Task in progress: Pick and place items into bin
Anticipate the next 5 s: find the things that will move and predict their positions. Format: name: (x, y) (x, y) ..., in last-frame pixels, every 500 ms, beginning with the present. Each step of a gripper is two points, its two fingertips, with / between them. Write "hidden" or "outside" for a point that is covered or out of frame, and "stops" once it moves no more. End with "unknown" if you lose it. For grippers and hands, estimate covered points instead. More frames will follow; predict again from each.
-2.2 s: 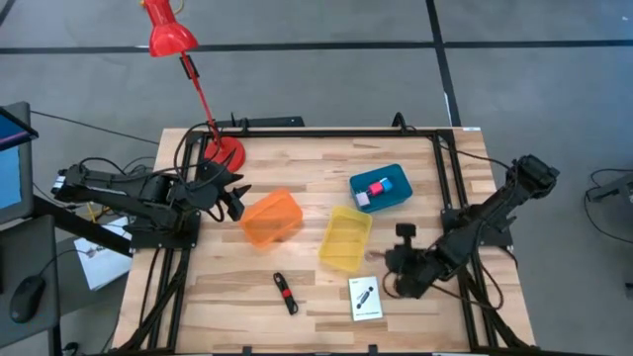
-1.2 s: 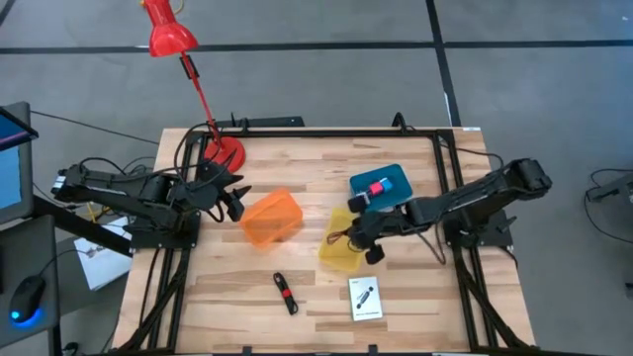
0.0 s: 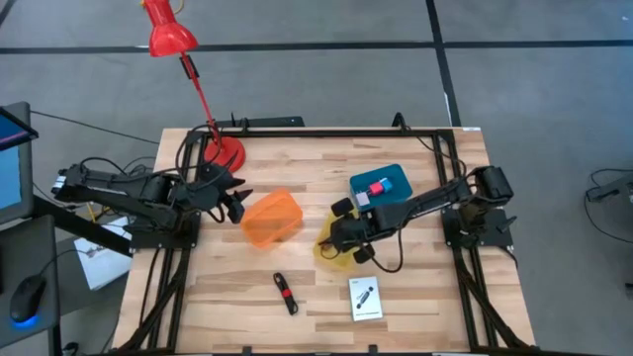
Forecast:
black cable with red strap: (286, 294) (286, 294) (286, 294) (286, 294) (286, 294) (287, 293) (299, 280) (318, 260) (338, 240) (345, 230) (345, 228)
robot's left gripper: (246, 181)/(253, 189) (264, 215)/(264, 226) (288, 259)/(284, 270) (291, 287)/(284, 297) (289, 285)/(281, 294) (290, 284)/(282, 293) (291, 284)/(285, 291) (324, 239)/(322, 243) (342, 226)/(341, 230) (342, 225)/(342, 232) (340, 216)/(342, 227)
robot's right gripper: (342, 236)/(339, 229) (340, 236)/(337, 229) (373, 211)/(372, 202) (390, 204)/(389, 194) (379, 212)/(378, 202) (381, 212)/(380, 203) (383, 212)/(381, 203) (384, 212)/(382, 203) (385, 213)/(384, 204) stops

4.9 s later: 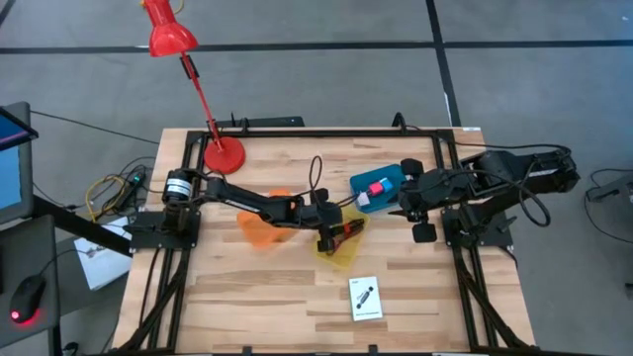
white booklet: (365, 299) (365, 299) (365, 299) (365, 299) (365, 299) (363, 299) (354, 294) (349, 291) stops
yellow bin: (340, 237) (340, 237) (340, 237) (340, 237) (340, 237) (340, 237) (336, 231) (332, 226) stops
robot's left gripper: (339, 216)/(341, 227) (346, 207)/(346, 220) (331, 166)/(334, 180) (336, 211)/(335, 218) (334, 204)/(334, 205) (332, 204)/(332, 204) (331, 205)/(331, 205) (311, 218)/(311, 218) (285, 212)/(285, 212) (284, 220)/(284, 220) (282, 227)/(282, 227)
robot's right gripper: (389, 213)/(388, 204) (386, 239)/(384, 231) (385, 281)/(383, 274) (378, 294)/(377, 293) (368, 312)/(368, 312) (375, 314)/(375, 314) (349, 300)/(349, 300) (344, 290)/(344, 290) (364, 291)/(364, 291) (367, 301)/(367, 301) (363, 303)/(363, 303)

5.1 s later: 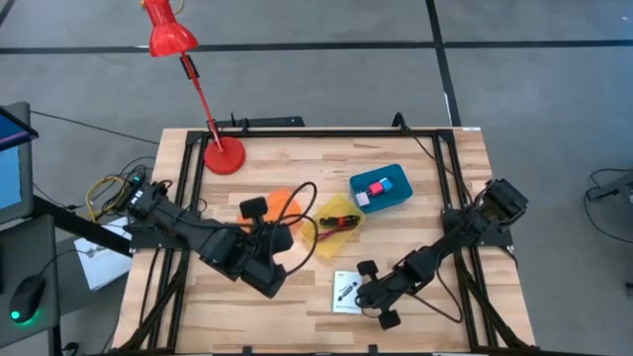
robot's left gripper: (282, 229)/(282, 229) (282, 229)/(282, 229) (281, 231)/(281, 231) (284, 234)/(284, 234) (314, 268)/(314, 268) (333, 287)/(333, 287) (346, 293)/(346, 293) (334, 293)/(334, 293) (324, 285)/(324, 285) (321, 283)/(321, 283) (315, 276)/(315, 281)
robot's right gripper: (361, 305)/(361, 305) (342, 295)/(342, 295) (350, 286)/(350, 286) (357, 286)/(357, 286) (352, 275)/(352, 275) (348, 267)/(348, 267) (347, 267)/(347, 267) (355, 278)/(355, 278) (354, 294)/(354, 294) (360, 287)/(360, 287) (359, 290)/(359, 290)

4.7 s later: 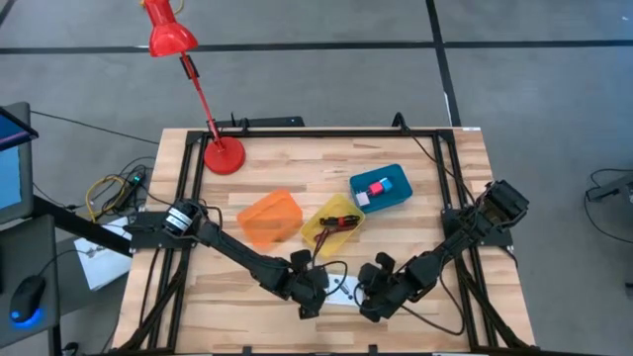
robot's left gripper: (318, 284)/(318, 285) (317, 275)/(315, 281) (321, 279)/(320, 285) (319, 280)/(317, 286) (321, 282)/(319, 288) (320, 283)/(320, 290) (328, 277)/(327, 283) (340, 289)/(338, 295) stops

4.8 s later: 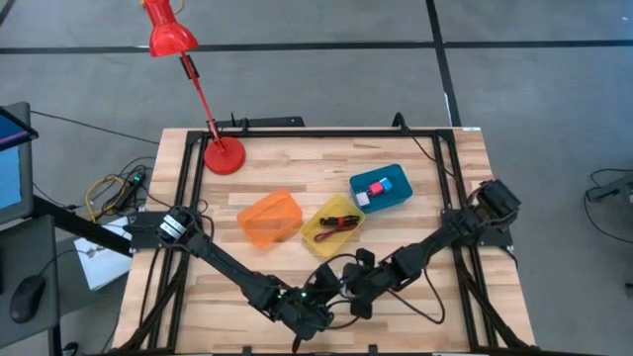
red coiled cable: (334, 232) (334, 232) (334, 232) (334, 232) (334, 232) (334, 232) (333, 226) (313, 242) (308, 245) stops
black cable with red strap: (339, 222) (339, 222) (339, 222) (339, 222) (339, 222) (339, 222) (332, 217) (318, 247) (315, 257) stops
white booklet: (345, 292) (344, 294) (346, 298) (351, 304) (362, 313) stops
yellow bin: (332, 226) (332, 226) (332, 226) (332, 226) (332, 226) (332, 226) (328, 225) (310, 241) (304, 246) stops
robot's left gripper: (343, 286)/(341, 290) (343, 287)/(340, 291) (340, 289)/(337, 293) (337, 289)/(334, 292) (337, 289)/(335, 293) (345, 287)/(344, 294) (350, 288)/(350, 297) (358, 292)/(360, 302) (360, 298)/(363, 308) (355, 310)/(362, 318) (346, 295)/(353, 303)
robot's right gripper: (345, 288)/(345, 288) (343, 286)/(343, 286) (340, 290)/(340, 290) (338, 296)/(338, 296) (349, 292)/(349, 292) (377, 317)/(377, 317) (383, 321)/(383, 321) (385, 323)/(385, 323) (391, 328)/(391, 328) (389, 324)/(389, 324) (382, 321)/(382, 321)

